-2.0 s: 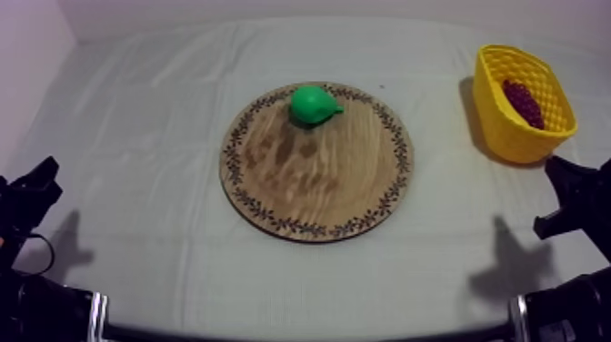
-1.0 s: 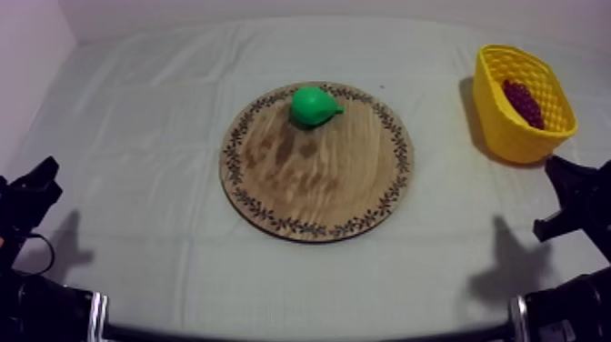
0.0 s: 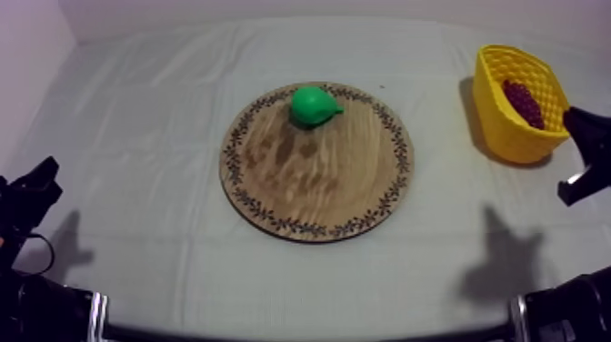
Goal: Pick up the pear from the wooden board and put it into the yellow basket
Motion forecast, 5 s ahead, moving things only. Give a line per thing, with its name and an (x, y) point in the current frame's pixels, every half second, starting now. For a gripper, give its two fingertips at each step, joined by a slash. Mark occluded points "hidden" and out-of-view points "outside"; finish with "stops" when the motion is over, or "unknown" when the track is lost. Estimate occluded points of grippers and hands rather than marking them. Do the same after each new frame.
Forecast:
robot's right gripper: (571, 121)/(571, 121) (557, 56)/(558, 56) outside outside outside (358, 21)/(359, 21) (337, 39)/(339, 34) (330, 60)/(349, 23) (329, 82)/(341, 33) (317, 100)/(326, 53) (320, 115)/(328, 71)

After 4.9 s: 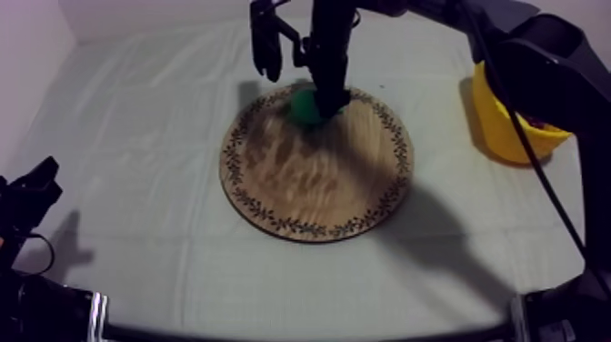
green pear: (314, 105) (314, 105) (315, 97) (335, 38) (369, 1) hidden hidden (538, 73) (529, 118) (521, 126) (521, 126)
robot's right gripper: (319, 112)/(328, 67) (316, 126)/(322, 85) (316, 110)/(321, 80) (331, 58)/(341, 27) outside outside (512, 11)/(544, 9) (527, 76)/(559, 77) (517, 78)/(563, 78) (537, 41)/(574, 36) (548, 69)/(579, 59)

